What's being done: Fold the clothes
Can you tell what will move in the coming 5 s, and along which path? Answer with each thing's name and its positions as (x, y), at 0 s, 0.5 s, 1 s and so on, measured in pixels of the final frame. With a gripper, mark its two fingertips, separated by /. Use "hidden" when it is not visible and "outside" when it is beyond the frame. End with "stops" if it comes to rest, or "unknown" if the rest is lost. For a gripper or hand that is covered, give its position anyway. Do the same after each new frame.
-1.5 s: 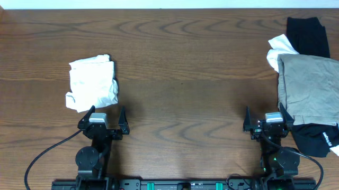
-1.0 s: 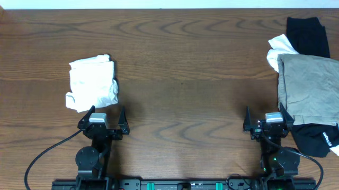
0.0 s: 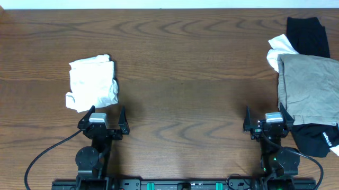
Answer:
folded white garment: (93, 83) (93, 83) (93, 83) (93, 83) (93, 83) (93, 84) (93, 84) (83, 85) (73, 85) (71, 85) (70, 86)
robot's left gripper: (96, 106)/(123, 108) (97, 105)/(125, 107) (101, 105)/(129, 109) (102, 93)/(130, 94) (93, 77)/(120, 73) (92, 81)/(116, 75) (88, 90)/(109, 80) (81, 91)/(102, 81) (63, 85)/(85, 74) (68, 72)/(90, 62) (100, 81)/(117, 77)
robot's right gripper: (248, 107)/(279, 104) (242, 108)/(271, 104) (250, 107)/(281, 104) stops

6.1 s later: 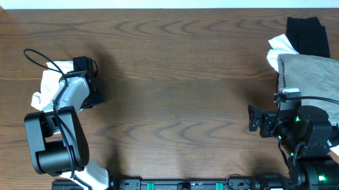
grey-green shorts: (310, 89) (310, 89) (310, 89) (310, 89) (310, 89) (305, 88) (278, 80) (252, 72) (240, 78) (237, 93) (237, 95)
robot's left gripper: (78, 106)/(92, 101) (99, 95)/(115, 92) (118, 91)/(143, 91) (112, 87)/(141, 89) (114, 90)/(142, 92) (115, 91)/(143, 93) (115, 91)/(143, 93) (115, 91)/(143, 93) (115, 92)/(142, 94) (115, 93)/(142, 94) (126, 94)/(152, 96)
robot's right gripper: (250, 106)/(280, 104) (249, 107)/(280, 105) (264, 94)/(295, 101) (281, 79)/(308, 90) (284, 87)/(308, 96) (293, 95)/(305, 100) (301, 97)/(301, 97) (283, 51)/(283, 51) (237, 53)/(237, 53) (236, 53)/(257, 50) (258, 55)/(298, 58)

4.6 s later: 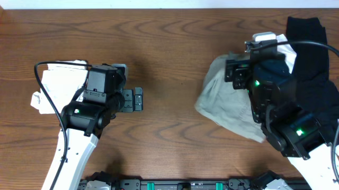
grey-green shorts: (237, 96) (237, 95) (238, 95) (238, 95) (220, 96) (189, 97) (188, 97) (188, 97) (188, 97) (186, 98) (179, 99)
robot's left gripper: (115, 93)/(142, 95) (132, 95)/(157, 98) (171, 103)/(194, 115) (198, 105)/(218, 117) (203, 111)/(203, 111) (132, 62)/(155, 67) (130, 104)/(156, 104) (141, 127)/(164, 123) (149, 127)/(171, 126) (159, 127)/(162, 127) (150, 123)/(150, 123)
robot's right gripper: (230, 52)/(266, 49) (263, 56)/(304, 59) (295, 67)/(336, 80) (301, 74)/outside (301, 75)/outside (294, 76)/(333, 88) (281, 74)/(318, 83) (280, 75)/(318, 83) (280, 75)/(318, 83) (280, 75)/(318, 83) (272, 75)/(309, 79)

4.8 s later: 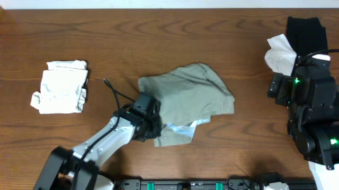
grey-green shorts: (185, 101) (169, 97) (163, 105) (160, 101) (152, 95) (152, 95) (151, 95) (150, 98) (148, 107) stops
robot's left gripper: (156, 133)/(157, 133) (144, 93)/(145, 93) (137, 65)/(137, 65) (133, 55)/(133, 55) (130, 49)/(131, 49) (130, 49)/(131, 50) (130, 49)/(131, 50) (130, 49)/(131, 50) (130, 48)/(131, 49) (126, 68)/(134, 73) (135, 104)/(145, 109)
robot's right gripper: (280, 75)/(318, 83) (255, 76)/(290, 74) (240, 78)/(271, 73) (225, 84)/(253, 75) (192, 96)/(215, 80) (176, 109)/(197, 96) (182, 107)/(196, 100) (180, 105)/(191, 100) (182, 104)/(191, 100) (187, 101)/(200, 96) (224, 85)/(244, 84)

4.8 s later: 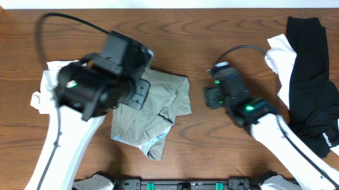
grey-green shorts: (148, 107) (148, 107) (148, 107) (148, 107) (148, 107) (148, 107) (148, 107) (148, 110) (149, 113) stops
robot's left gripper: (132, 86)/(143, 91) (140, 125)/(149, 128) (133, 133)/(144, 135) (130, 132)/(143, 134) (130, 124)/(143, 125) (132, 129)/(139, 130) (134, 127)/(135, 127) (132, 99)/(133, 99) (129, 92)/(129, 93) (135, 90)/(136, 90) (135, 90)/(135, 91)
robot's right gripper: (205, 90)/(222, 86) (235, 86)/(257, 87) (235, 87)/(257, 87) (235, 87)/(257, 87) (235, 88)/(257, 88) (235, 88)/(257, 88) (235, 88)/(257, 88) (211, 93)/(231, 87) (180, 106)/(197, 95) (184, 114)/(201, 103) (177, 111)/(191, 99)

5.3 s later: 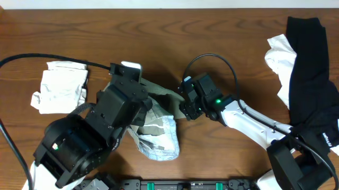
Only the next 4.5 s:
grey-green shorts: (149, 115) (149, 115) (157, 110) (188, 108) (195, 119) (199, 127) (233, 145) (264, 141) (263, 128) (248, 106)
robot's left gripper: (134, 91)/(134, 91) (133, 91)/(134, 91) (131, 92)/(132, 92) (123, 98)/(123, 98) (119, 108)/(119, 108) (110, 109)/(111, 109) (88, 110)/(88, 111) (126, 91)/(127, 91) (136, 86)/(137, 86) (141, 83)/(142, 84)
robot's right gripper: (180, 109)/(193, 100) (186, 104)/(186, 104) (202, 99)/(202, 99) (267, 92)/(267, 92) (295, 104)/(295, 104) (320, 111)/(320, 111) outside (329, 88)/(329, 88) (323, 70)/(323, 70) (306, 40)/(306, 40)

